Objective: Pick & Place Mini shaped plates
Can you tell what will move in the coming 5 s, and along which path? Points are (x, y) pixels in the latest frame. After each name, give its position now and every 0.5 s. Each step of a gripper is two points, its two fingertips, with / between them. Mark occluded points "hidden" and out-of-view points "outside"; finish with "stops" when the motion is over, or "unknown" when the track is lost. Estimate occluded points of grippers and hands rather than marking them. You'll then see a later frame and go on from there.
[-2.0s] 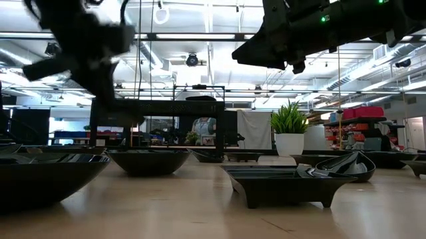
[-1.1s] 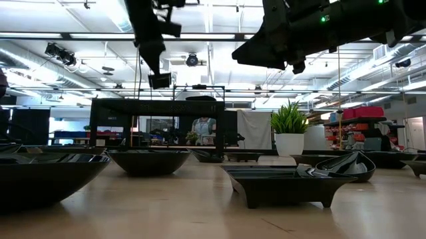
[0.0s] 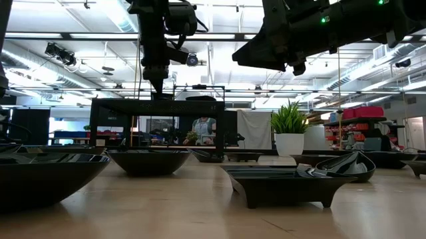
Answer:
black rounded mini dish: (148, 163) (148, 163) (148, 163) (148, 163) (148, 163) (148, 163) (148, 163) (135, 152) (160, 131) (210, 56) (198, 80)
robot's left gripper: (159, 92)/(159, 93) (156, 83)/(156, 86) (177, 91)/(177, 91) (176, 87)/(176, 87) (168, 71)/(168, 71) (150, 114)/(149, 110) (153, 154)/(151, 153) (151, 156)/(151, 156) (178, 113)/(178, 113) (207, 49)/(207, 49) (189, 73)/(189, 73)
robot's right gripper: (233, 57)/(238, 61) (233, 57)/(238, 62) (233, 58)/(237, 63) (232, 59)/(237, 63) (232, 74)/(235, 78) (232, 77)/(236, 81) (230, 81)/(234, 84) (230, 81)/(234, 84) (230, 81)/(234, 84) (236, 90)/(240, 93) (235, 87)/(238, 90)

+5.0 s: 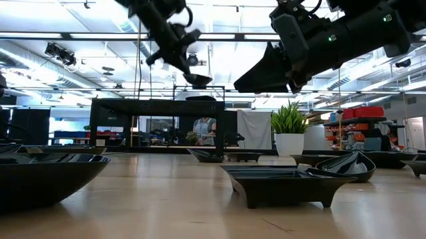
black rounded mini dish: (198, 80) (200, 95) (201, 98) stops
black square footed mini plate: (244, 157) (244, 157) (244, 157) (244, 157) (244, 157) (244, 157) (242, 155) (240, 152) (233, 156) stops
robot's left gripper: (189, 73)/(189, 73) (193, 89)/(193, 89) (193, 93)/(193, 92) (194, 83)/(200, 80) (200, 80)/(205, 78) (198, 70)/(200, 69) (184, 100)/(184, 99) (183, 106)/(185, 105) (186, 104)/(187, 103) stops
robot's right gripper: (235, 87)/(238, 90) (235, 85)/(238, 89) (235, 85)/(238, 88) (234, 85)/(238, 88) (234, 83)/(237, 87) (234, 84)/(237, 87) (243, 73)/(245, 79) (259, 150)/(257, 148) (250, 156)/(248, 153) (245, 150)/(242, 144) (245, 159)/(243, 155)

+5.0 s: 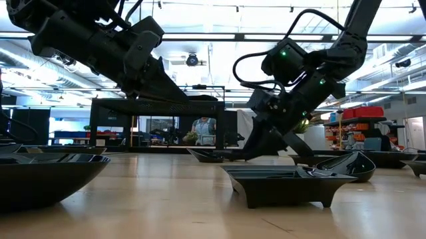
black square footed mini plate: (232, 155) (230, 137) (232, 97) (227, 78) (225, 74) (224, 72) (220, 70) (216, 70) (177, 58) (164, 78) (163, 86)
robot's left gripper: (187, 102)/(188, 101) (190, 99)/(191, 98) (224, 33)/(220, 27) (215, 60)/(208, 54) (214, 60)/(212, 58) (214, 65)/(209, 61) (212, 63)/(211, 63) (210, 62)/(210, 62) (175, 52)/(175, 52) (163, 75)/(163, 75) (161, 82)/(161, 82)
robot's right gripper: (245, 159)/(243, 155) (239, 128)/(239, 128) (254, 92)/(254, 92) (247, 76)/(247, 76) (245, 72)/(245, 72) (245, 71)/(245, 71) (243, 68)/(243, 67) (246, 17)/(242, 18) (244, 37)/(241, 39) (227, 41)/(225, 43) (227, 39)/(226, 41)

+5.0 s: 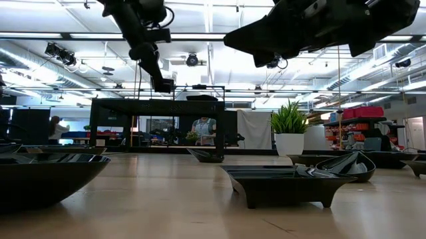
black square footed mini plate: (163, 86) (162, 94) (161, 97) (160, 99) (160, 102) (159, 102) (159, 102) (158, 102) (158, 102) (158, 102) hidden
robot's left gripper: (161, 82)/(161, 82) (161, 91)/(161, 91) (161, 91)/(160, 91) (159, 91)/(159, 92) (157, 92)/(158, 93) (164, 101)/(164, 102) (164, 103)/(164, 103) (164, 100)/(164, 100) (149, 66)/(149, 66) (144, 75)/(144, 74) (146, 112)/(149, 108)

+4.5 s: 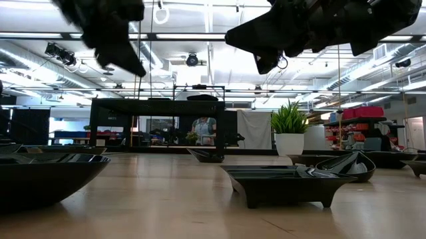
black teardrop mini dish: (207, 156) (207, 156) (207, 156) (205, 154) (202, 152) (188, 116) (162, 89) (135, 85) (125, 90) (126, 97) (123, 100)
robot's left gripper: (144, 75)/(144, 74) (146, 112)/(149, 108) (176, 143)/(190, 137) (192, 160)/(202, 158) (195, 159)/(198, 159) (196, 120)/(196, 120) (144, 65)/(145, 64) (123, 76)/(123, 76) (125, 90)/(125, 90) (123, 95)/(124, 95) (122, 94)/(125, 95)
robot's right gripper: (229, 36)/(228, 39) (227, 36)/(225, 39) (225, 43)/(224, 45) (228, 52)/(227, 54) (229, 53)/(228, 55) (230, 56)/(229, 59) (228, 51)/(227, 53) (227, 45)/(225, 48) stops

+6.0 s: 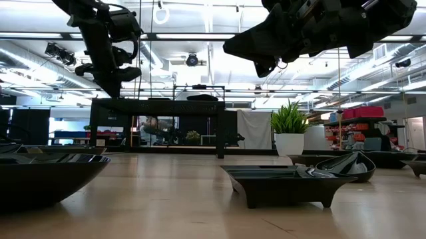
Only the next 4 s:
robot's left gripper: (117, 100)/(117, 100) (112, 91)/(113, 91) (112, 73)/(112, 73) (25, 108)/(23, 108) (54, 145)/(36, 152) (50, 151)/(32, 157) (38, 139)/(18, 143) (42, 151)/(24, 156) (37, 159)/(27, 163)

